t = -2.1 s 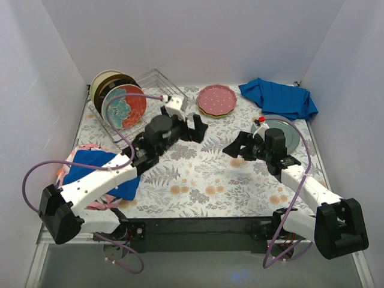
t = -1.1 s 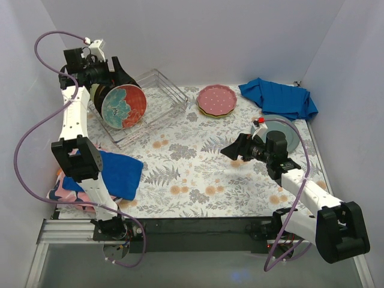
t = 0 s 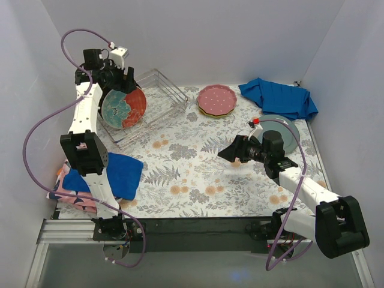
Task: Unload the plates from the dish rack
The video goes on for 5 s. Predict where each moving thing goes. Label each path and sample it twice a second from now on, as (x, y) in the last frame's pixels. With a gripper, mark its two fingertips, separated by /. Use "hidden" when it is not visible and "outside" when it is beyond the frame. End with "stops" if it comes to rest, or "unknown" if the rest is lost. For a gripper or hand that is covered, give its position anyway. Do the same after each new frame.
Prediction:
robot's left gripper: (123, 83)/(136, 88) (122, 86)/(135, 91) (117, 89)/(130, 93) (120, 97)/(131, 102) (121, 100)/(130, 106) (124, 101)/(130, 106) (123, 97)/(130, 104) (127, 97)/(132, 102) stops

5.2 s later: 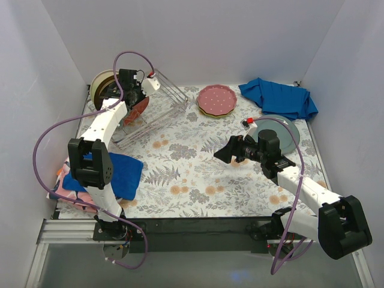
red and teal floral plate: (131, 110) (132, 111) (133, 110) (136, 106) (144, 100) (152, 93) (160, 90) (172, 98) (183, 107) (189, 121) (194, 136)
robot's left gripper: (130, 98)/(131, 100) (131, 97)/(132, 99) (132, 95)/(134, 97) (134, 88)/(135, 90) (137, 80)/(139, 82) (144, 74)/(146, 76) (150, 78)/(152, 79) (142, 75)/(145, 75) (158, 89)/(161, 89) (178, 122)/(179, 122) (184, 130)/(185, 130)

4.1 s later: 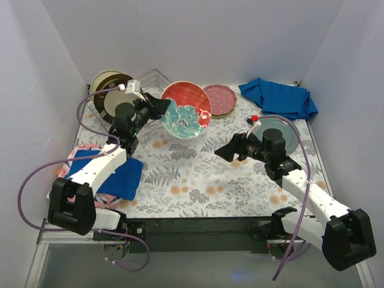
red and teal floral plate: (186, 110) (191, 125) (195, 140) (199, 154) (199, 158) (196, 155) (182, 142) (178, 143) stops
robot's left gripper: (168, 100)/(170, 99) (180, 124)/(181, 124) (184, 134)/(185, 134) (184, 140)/(185, 139) (169, 136)/(177, 133) (158, 142)/(168, 142) (163, 145)/(171, 147) (164, 146)/(172, 147) (163, 147)/(172, 148) (164, 148)/(172, 149) (163, 141)/(173, 140)
robot's right gripper: (215, 151)/(225, 148) (217, 152)/(227, 150) (218, 150)/(223, 150) (218, 152)/(218, 152) (220, 157)/(220, 157) (215, 154)/(215, 154) (198, 139)/(198, 139) (195, 141)/(195, 141) (195, 137)/(198, 139) (206, 134)/(210, 137) (217, 133)/(222, 133)

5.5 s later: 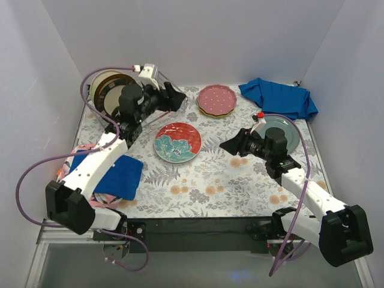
beige plate with dark striped rim: (119, 100) (119, 100) (119, 100) (119, 100) (119, 100) (121, 102) (123, 105) (125, 105) stops
robot's left gripper: (170, 92)/(184, 94) (114, 85)/(125, 85) (104, 75)/(117, 77) (106, 84)/(118, 86) (108, 86)/(119, 87) (116, 92)/(125, 95) (121, 91)/(127, 95) (126, 92)/(130, 95) stops

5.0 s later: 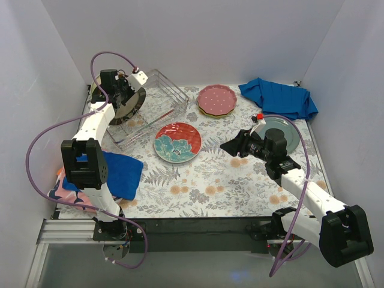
beige plate with dark striped rim: (127, 106) (127, 106) (127, 105) (128, 103) (127, 100) (129, 96) (132, 94) (141, 93) (148, 91) (153, 81) (169, 99)
robot's left gripper: (127, 92)/(129, 94) (128, 92)/(130, 94) (129, 90)/(130, 91) (129, 89)/(131, 91) (128, 88)/(129, 90) (131, 81)/(132, 83) (132, 80)/(134, 82) (137, 78)/(139, 80) (144, 77)/(146, 79) (139, 68)/(141, 69) (151, 81)/(153, 82)

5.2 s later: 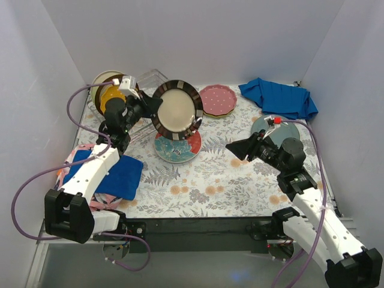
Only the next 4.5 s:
beige plate with dark striped rim: (177, 110) (206, 140) (219, 149) (224, 148) (228, 146) stops
robot's left gripper: (160, 99)/(162, 99) (193, 126)/(194, 126) (211, 137)/(212, 137) (216, 136)/(217, 136) (218, 132)/(221, 132) (217, 128)/(222, 129) (216, 121)/(222, 122) (201, 109)/(216, 114) (175, 77)/(191, 82) (126, 79)/(143, 81)
robot's right gripper: (226, 144)/(231, 142) (233, 148)/(239, 145) (235, 147)/(242, 144) (238, 146)/(244, 144) (238, 146)/(246, 144) (239, 146)/(246, 144) (239, 146)/(247, 144) (240, 148)/(248, 146) (237, 151)/(244, 149) (233, 152)/(241, 149)

